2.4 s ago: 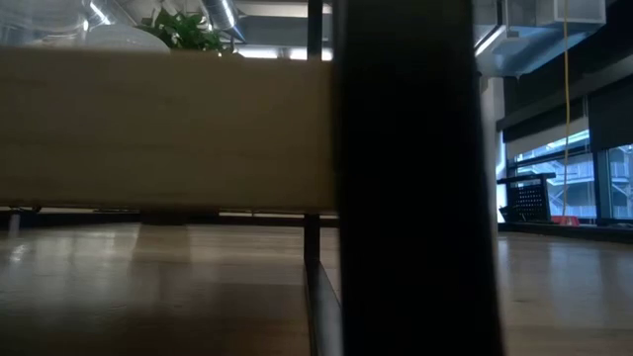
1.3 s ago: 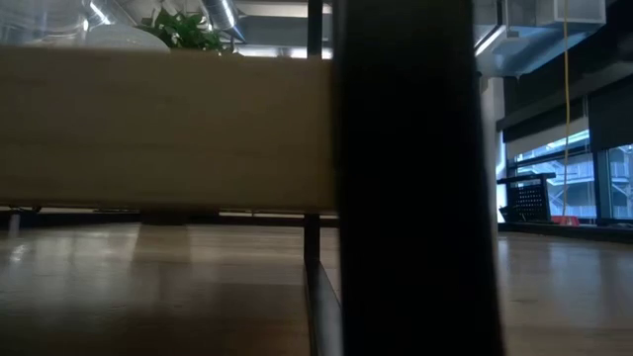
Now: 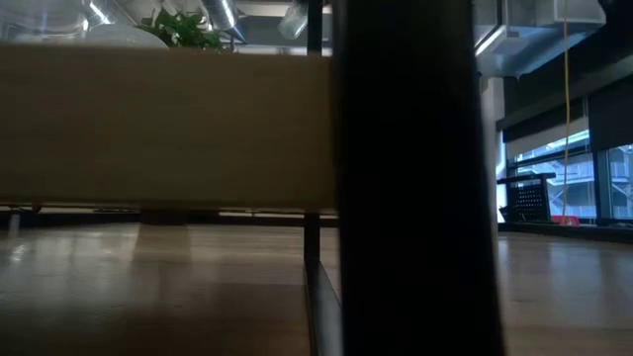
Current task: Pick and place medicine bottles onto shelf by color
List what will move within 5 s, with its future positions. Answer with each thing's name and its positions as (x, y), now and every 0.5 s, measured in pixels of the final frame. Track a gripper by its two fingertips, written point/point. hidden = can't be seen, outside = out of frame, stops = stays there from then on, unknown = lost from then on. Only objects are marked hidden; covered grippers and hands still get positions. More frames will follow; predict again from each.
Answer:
clear greenish medicine bottle: (295, 18) hidden hidden hidden hidden (305, 208) (300, 211) stops
right gripper: (294, 0)/(312, 7) (277, 106)/(294, 109) (282, 141)/(300, 143) (287, 153)/(305, 155) (291, 168)/(309, 170) (296, 186)/(314, 186) (291, 189)/(309, 189) (285, 188)/(312, 188) (279, 186)/(315, 186) (277, 149)/(316, 149) outside

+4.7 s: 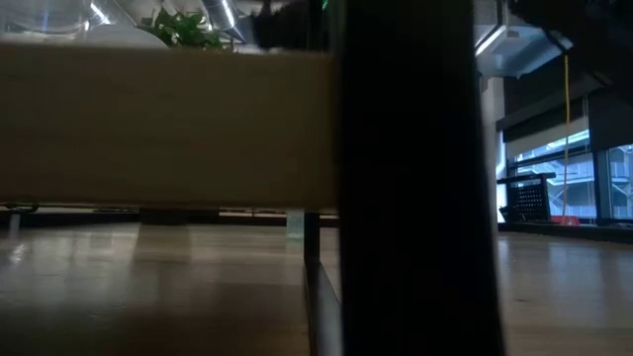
left gripper: outside outside outside (244, 117)/(274, 112) (255, 134)/(284, 129) (265, 151)/(295, 146) (272, 165)/(301, 161) (278, 178)/(306, 173) (284, 186)/(305, 181) stops

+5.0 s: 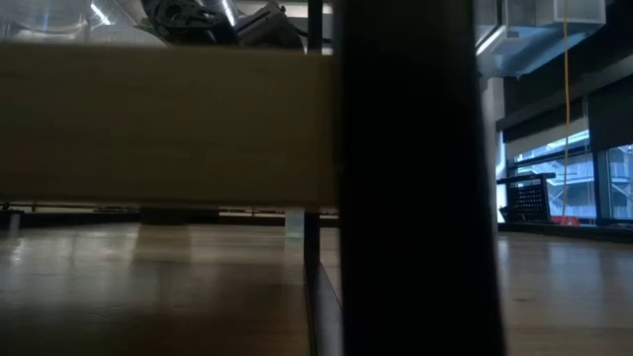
left gripper: (289, 188)/(301, 184) (252, 143)/(265, 139) (133, 69)/(147, 65) outside outside outside outside outside outside outside outside

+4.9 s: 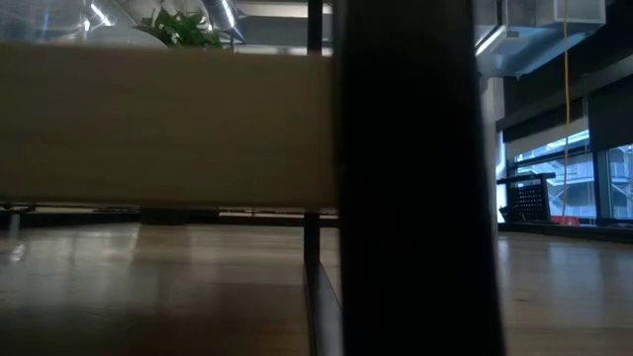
left gripper: outside outside outside outside (157, 66)/(178, 61) (180, 84)/(203, 79) (196, 94)/(221, 89) (203, 94)/(228, 89) stops
right gripper: outside outside outside outside outside outside outside outside (415, 191)/(449, 195) (413, 197)/(447, 202) (411, 204)/(444, 208)

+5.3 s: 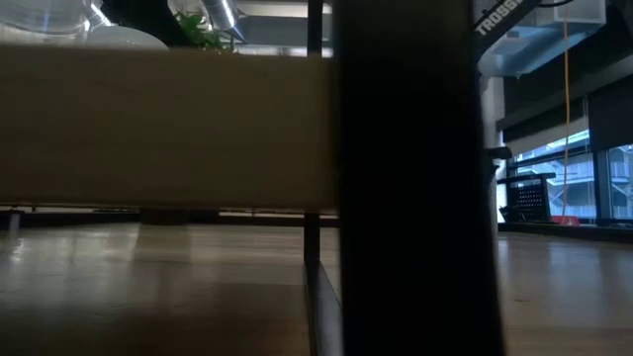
left gripper: (208, 94)/(232, 89) (208, 94)/(232, 89) (208, 94)/(232, 89) (207, 94)/(232, 89) (206, 94)/(230, 89) (198, 93)/(222, 88) (190, 91)/(214, 86) (184, 90)/(208, 85) (178, 90)/(203, 85) (173, 89)/(198, 84) (173, 89)/(198, 84)
right gripper: (410, 208)/(443, 212) (414, 208)/(437, 212) (411, 204)/(433, 208) (397, 185)/(419, 189) (376, 153)/(398, 157) (347, 151)/(368, 155) (317, 149)/(339, 153) (304, 160)/(325, 164) (294, 174)/(316, 178) (284, 189)/(306, 192) (276, 189)/(309, 191)

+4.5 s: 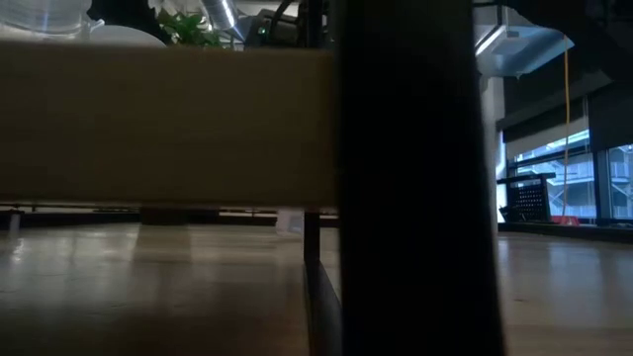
left gripper: (173, 89)/(198, 84) (173, 89)/(198, 84) (174, 89)/(198, 84) (179, 94)/(205, 89) (198, 112)/(228, 107) (223, 140)/(257, 135) (244, 164)/(278, 159) (249, 168)/(284, 163) (259, 176)/(292, 172) (275, 192)/(305, 188) (280, 192)/(300, 188)
right gripper: (284, 189)/(306, 192) (276, 189)/(309, 191) (280, 158)/(320, 160) (307, 109)/(344, 113) outside outside outside outside outside outside outside

